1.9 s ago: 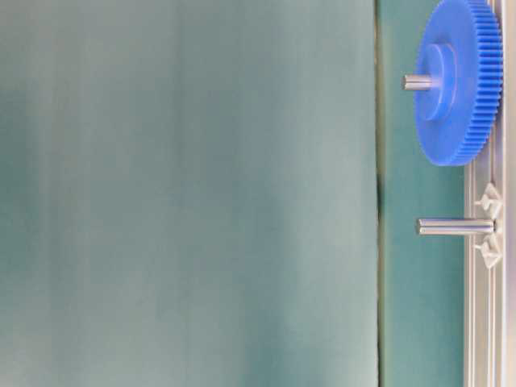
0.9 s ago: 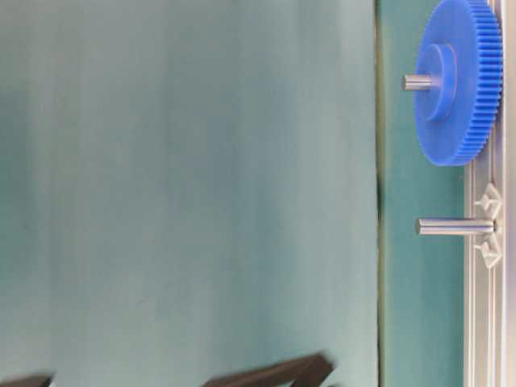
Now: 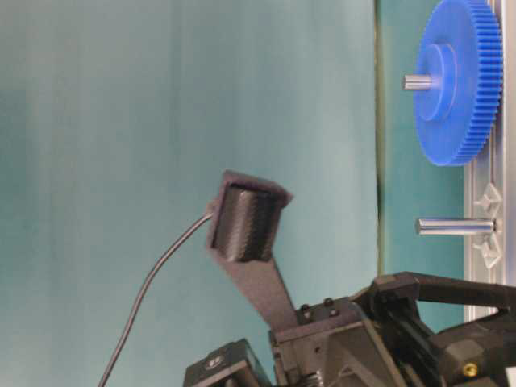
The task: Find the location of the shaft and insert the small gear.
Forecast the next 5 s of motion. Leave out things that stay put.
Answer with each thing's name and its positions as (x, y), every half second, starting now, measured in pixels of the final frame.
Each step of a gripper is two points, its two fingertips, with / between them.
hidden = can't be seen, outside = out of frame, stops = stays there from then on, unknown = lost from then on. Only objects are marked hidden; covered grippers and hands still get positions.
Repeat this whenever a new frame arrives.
small blue gear: hidden hidden hidden hidden hidden (467, 252) (439, 242) (404, 229) (374, 228) (377, 231) (415, 227)
black robot gripper: outside outside outside outside outside (469, 270)/(431, 249) (441, 258)/(407, 240) (406, 242)/(377, 228) (375, 242)/(351, 226) (377, 245)/(353, 227) (417, 239)/(390, 222)

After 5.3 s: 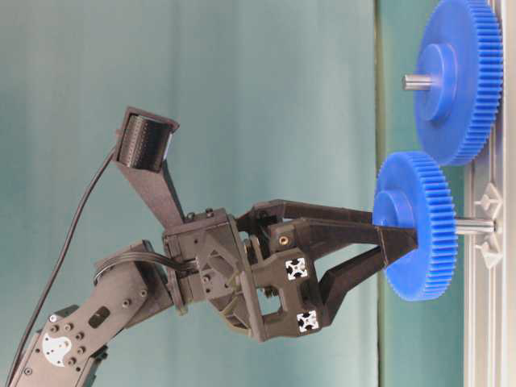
small blue gear: (415, 226) (417, 224) (420, 220) (423, 216) (419, 220) (416, 225) stops
black robot gripper: (417, 238)/(390, 221) (416, 232)/(392, 219) (418, 220)/(391, 209) (419, 207)/(389, 199) (415, 220)/(390, 211) (413, 230)/(389, 220) (412, 233)/(390, 223) (412, 236)/(391, 225) (391, 239)/(372, 230) (358, 239)/(344, 232) (366, 211)/(362, 208)

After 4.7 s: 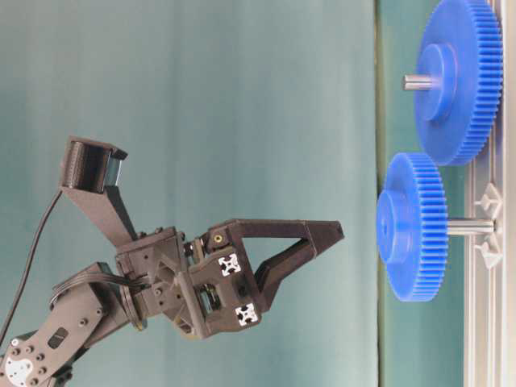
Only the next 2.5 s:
small blue gear: (414, 227) (416, 227) (465, 227) (475, 227) stops
black robot gripper: (343, 231)/(340, 228) (379, 199)/(375, 196) (308, 227)/(304, 224) (238, 254)/(233, 250) (226, 297)/(220, 291) (246, 328)/(239, 322)

